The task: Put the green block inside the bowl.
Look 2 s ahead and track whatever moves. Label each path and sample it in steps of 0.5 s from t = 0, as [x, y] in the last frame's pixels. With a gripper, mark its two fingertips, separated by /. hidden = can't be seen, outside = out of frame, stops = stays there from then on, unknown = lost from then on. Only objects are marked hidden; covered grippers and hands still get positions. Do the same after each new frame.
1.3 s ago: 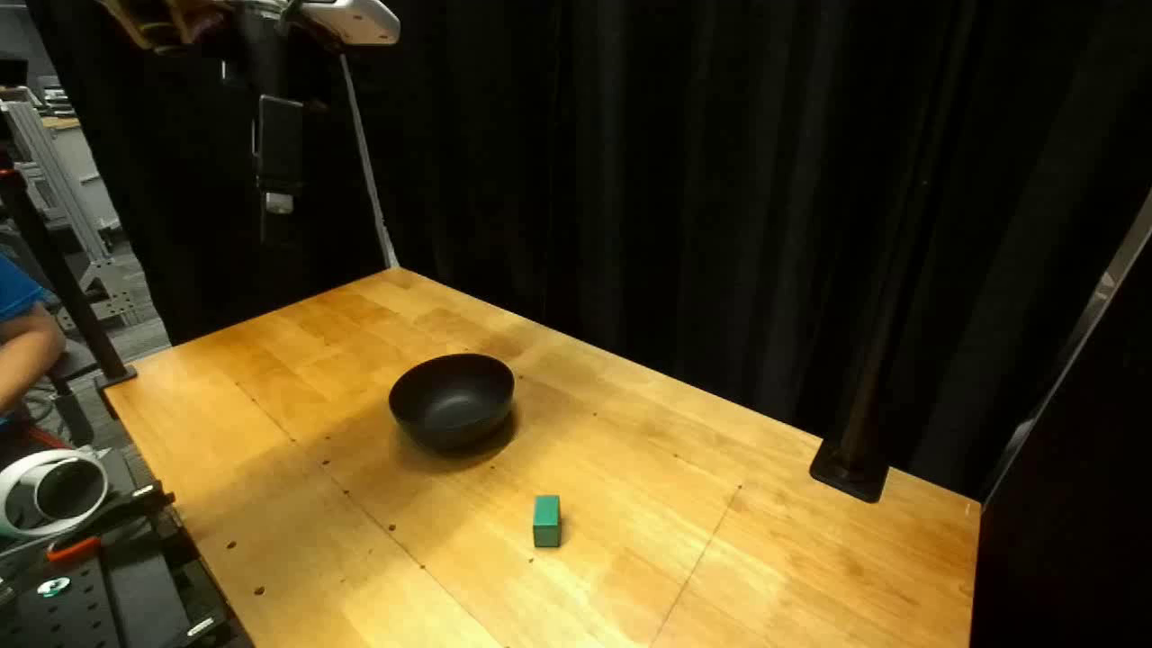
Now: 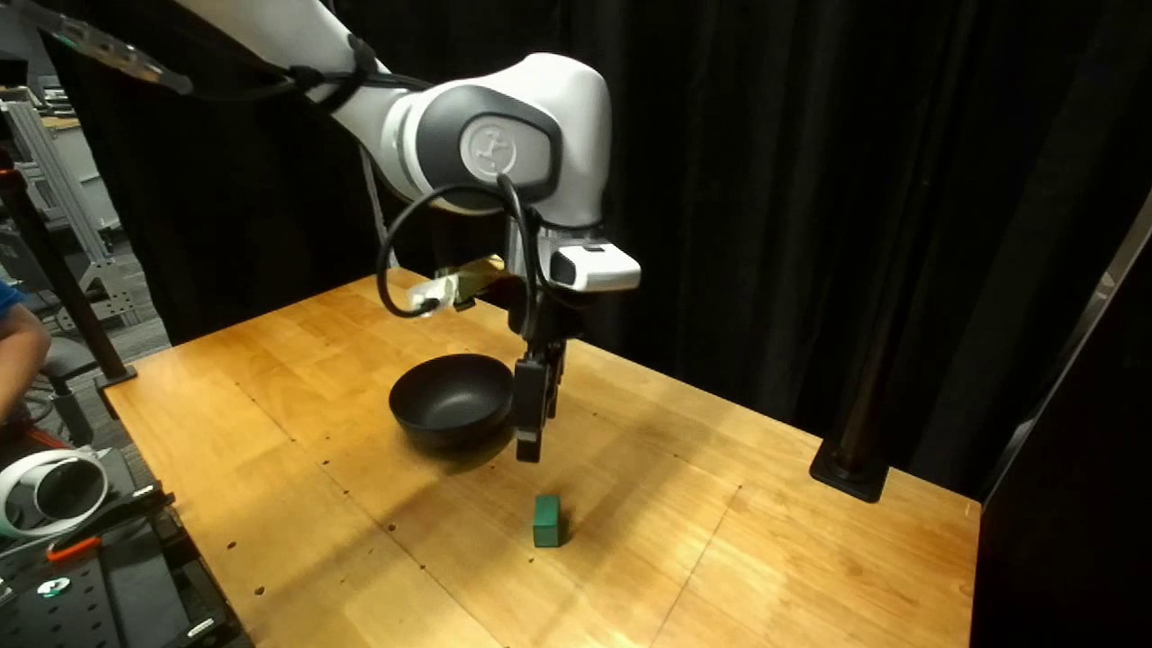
green block: [547, 520] [547, 520] [547, 520] [531, 497] [515, 473]
robot gripper: [527, 459]/[547, 418] [535, 521]/[563, 474] [535, 541]/[559, 499] [524, 520]/[539, 490] [511, 495]/[520, 472]

